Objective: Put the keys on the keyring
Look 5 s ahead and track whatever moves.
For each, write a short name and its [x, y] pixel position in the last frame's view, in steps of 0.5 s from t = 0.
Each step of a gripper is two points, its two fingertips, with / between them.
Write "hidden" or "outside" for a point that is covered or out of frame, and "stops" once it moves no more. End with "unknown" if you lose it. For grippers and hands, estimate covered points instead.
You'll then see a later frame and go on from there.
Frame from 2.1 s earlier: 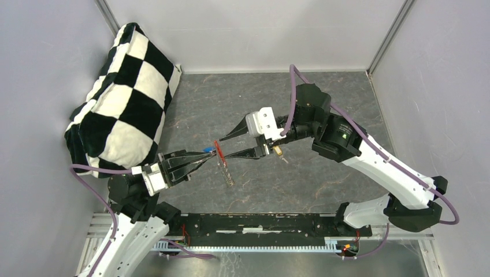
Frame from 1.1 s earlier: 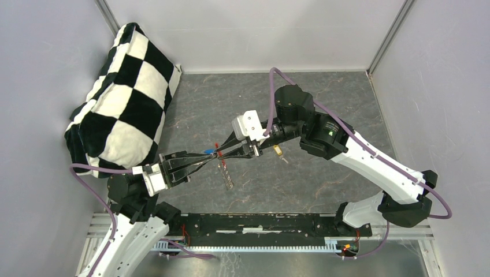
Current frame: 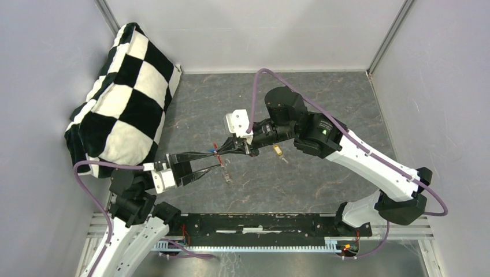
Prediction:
metal keyring holder with red handle: [222, 162] [223, 163] [221, 169] [221, 172] [221, 176] [222, 173] [226, 165] stops
key with blue tag: [213, 152] [215, 154] [214, 158] [213, 160] [213, 159] [213, 165] [219, 162] [220, 165] stops
robot's left gripper: [218, 153]/[220, 162] [214, 164]/[216, 172] [210, 150]/[216, 166] [216, 155]/[217, 159] [211, 154]/[211, 154] [210, 163]/[211, 164] [208, 159]/[212, 176] [220, 152]/[222, 172] [221, 153]/[224, 166] [223, 153]/[224, 159] [226, 156]/[226, 156]
robot's right gripper: [217, 152]/[217, 152] [220, 154]/[220, 154] [219, 160]/[219, 160] [217, 162]/[217, 162] [218, 160]/[218, 160] [219, 157]/[219, 157] [222, 153]/[222, 153] [224, 156]/[224, 156] stops

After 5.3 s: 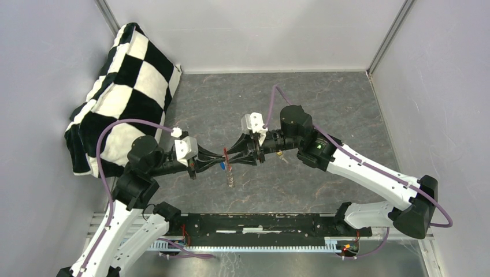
metal keyring holder with red handle: [228, 167] [227, 171] [227, 172] [225, 173] [224, 174] [224, 175] [224, 176] [221, 176] [226, 174] stops
robot's left gripper: [225, 158]/[225, 158] [224, 163]/[224, 163] [223, 164]/[223, 164] [222, 164]/[222, 164] [217, 158]/[219, 170] [213, 159]/[215, 170] [213, 159]/[213, 163] [213, 164]/[213, 164] [207, 151]/[211, 170] [211, 148]/[214, 160] [217, 156]/[217, 159]
robot's right gripper: [228, 161]/[227, 153] [227, 161]/[224, 148] [223, 164]/[221, 156] [222, 162]/[222, 162] [221, 165]/[221, 165] [219, 163]/[219, 163] [217, 162]/[217, 162] [217, 160]/[217, 160] [221, 157]/[221, 157] stops

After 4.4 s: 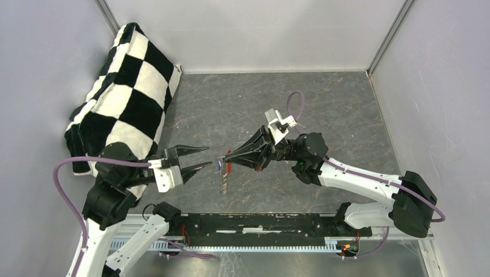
robot's left gripper: [210, 148]/[212, 160] [217, 155]/[217, 159] [218, 161]/[218, 161] [216, 163]/[216, 163] [218, 166]/[218, 168] [210, 154]/[212, 170] [218, 154]/[219, 162] [221, 159]/[221, 167] [223, 163]/[223, 166] [223, 166]/[223, 166] [220, 167]/[220, 167]

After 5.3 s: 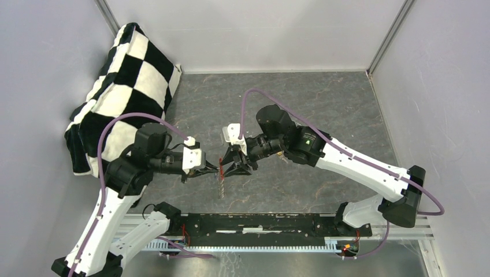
robot's left gripper: [219, 170]/[219, 170] [218, 171]/[218, 171] [217, 166]/[217, 176] [215, 162]/[215, 173] [218, 158]/[219, 166] [219, 156]/[220, 167] [216, 155]/[217, 165] [216, 160]/[217, 165] [219, 163]/[219, 163] [219, 166]/[219, 166] [222, 167]/[221, 170]
robot's right gripper: [223, 174]/[221, 164] [218, 171]/[216, 164] [215, 165]/[215, 165] [223, 165]/[223, 165] [225, 160]/[225, 160] [223, 158]/[223, 158] [224, 158]/[224, 158] [223, 159]/[223, 159] stops

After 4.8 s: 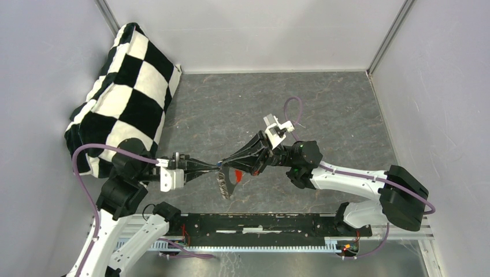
metal keyring holder with red handle: [228, 180] [221, 171] [226, 175] [228, 180] [228, 182] [227, 184] [227, 185] [226, 182] stops
key with blue tag: [220, 166] [222, 173] [222, 174] [222, 177] stops
robot's right gripper: [221, 161]/[221, 161] [221, 160]/[221, 160] [223, 164]/[223, 164] [223, 166]/[223, 166] stops

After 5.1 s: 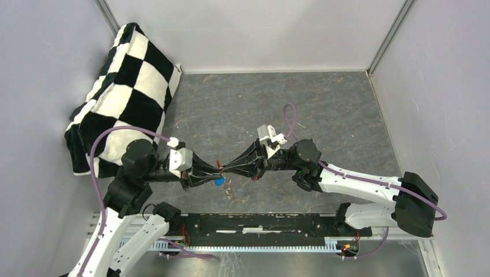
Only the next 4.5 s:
metal keyring holder with red handle: [224, 180] [225, 180] [226, 179] [225, 180] [224, 181] [224, 181] [224, 181] [226, 176] [228, 172] [234, 167]
key with blue tag: [220, 180] [219, 179] [219, 181] [219, 183] [218, 185] [219, 184] [220, 184] [222, 177] [224, 170] [227, 163]
robot's left gripper: [222, 171]/[222, 175] [222, 170]/[222, 174] [222, 170]/[222, 171] [220, 174]/[220, 174] [219, 176]/[219, 176] [220, 176]/[220, 176] [220, 175]/[220, 175] [215, 161]/[217, 174] [220, 160]/[222, 173] [230, 155]/[231, 164]
robot's right gripper: [221, 168]/[221, 168] [221, 168]/[221, 168] [220, 168]/[220, 168] [217, 173]/[217, 171] [215, 173]/[213, 163] [218, 175]/[216, 170] [216, 172]/[216, 172] [221, 167]/[221, 167] [225, 158]/[225, 158] [225, 153]/[225, 153]

